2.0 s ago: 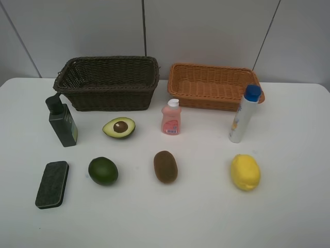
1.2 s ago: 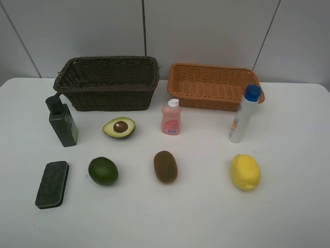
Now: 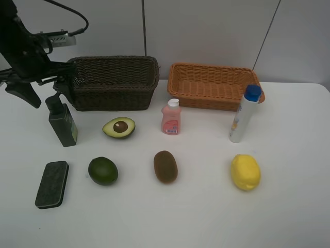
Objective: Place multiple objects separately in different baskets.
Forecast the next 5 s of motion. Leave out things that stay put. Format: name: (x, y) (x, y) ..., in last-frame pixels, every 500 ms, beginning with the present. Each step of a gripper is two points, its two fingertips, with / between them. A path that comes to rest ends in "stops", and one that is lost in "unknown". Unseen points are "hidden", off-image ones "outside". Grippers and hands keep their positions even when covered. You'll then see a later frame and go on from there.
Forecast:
dark green pump bottle: (62, 122) (62, 122) (63, 122) (69, 81) (75, 78) (82, 76) (88, 73) stops
left gripper: (39, 108)/(74, 104) (42, 117)/(76, 115) (53, 126)/(69, 126) (58, 79)/(77, 78) (60, 69)/(82, 66) (63, 59)/(88, 54) (65, 49)/(94, 42) (25, 96)/(60, 95) (0, 169)/(43, 164) (24, 183)/(61, 174) (34, 187)/(67, 182)

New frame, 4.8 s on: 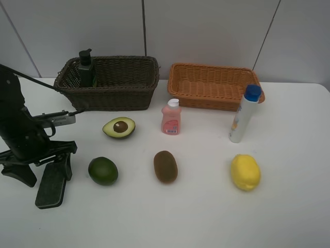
black board eraser: (52, 184) (49, 186) (54, 112) (88, 42) (104, 69) (98, 75) stops
left gripper: (32, 187)/(70, 180) (36, 188)/(63, 185) (42, 116)/(67, 112) (80, 44)/(97, 40) (89, 49)/(111, 44) (87, 25)/(112, 16) (86, 24)/(116, 15) (74, 86)/(109, 83) (76, 148)/(114, 143) (83, 183)/(120, 176) (88, 189)/(121, 183)

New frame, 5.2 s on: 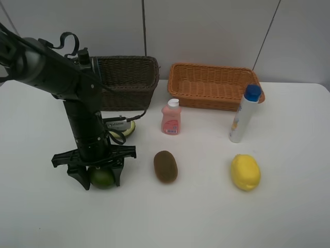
dark green lime: (102, 175) (154, 94) (191, 61) (207, 87) (233, 86) (242, 87) stops
left gripper: (87, 190)/(118, 187) (144, 106)/(171, 103) (180, 58)/(204, 56) (178, 59)/(203, 59) (167, 41)/(196, 43) (143, 52)/(164, 57) (106, 91)/(112, 101) (115, 111)/(122, 122) (119, 122)/(128, 134) (122, 126)/(132, 139) (122, 128)/(130, 140)

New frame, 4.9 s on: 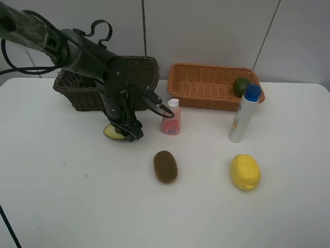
avocado half: (120, 130) (112, 119) (160, 42) (186, 62) (192, 78) (191, 83) stops
left gripper: (123, 129)/(131, 141) (118, 118)/(127, 130) (161, 36)/(178, 41) (184, 56)/(199, 58) (177, 54)/(200, 57) (119, 44)/(147, 44) (61, 41)/(97, 41) outside outside outside outside

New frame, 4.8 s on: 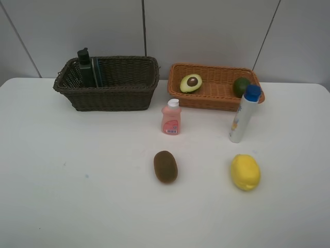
yellow lemon: (245, 172) (245, 172) (245, 172) (245, 172) (246, 172) (249, 173) (252, 173) (260, 141) (249, 90) (213, 71) (208, 83)
right gripper: outside outside outside outside (237, 162)/(274, 161) (236, 170)/(271, 168) (236, 178)/(269, 175) (239, 147)/(276, 143) (228, 94)/(263, 92) (200, 70)/(226, 69) (206, 59)/(236, 57)

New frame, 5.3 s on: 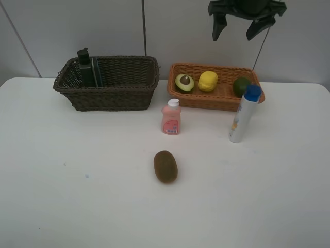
white bottle with blue cap: (244, 114) (244, 114) (244, 113) (243, 113) (242, 113) (233, 62) (153, 21) (134, 66) (137, 78) (134, 81) (132, 83)
right gripper: (214, 41)/(249, 40) (237, 82)/(277, 81) (234, 100)/(268, 100) (229, 106)/(259, 107) (234, 107)/(254, 108) (226, 55)/(249, 53) (149, 16)/(170, 18) (128, 56)/(149, 56) (123, 60)/(151, 54) (154, 90)/(172, 77) (158, 114)/(172, 99)

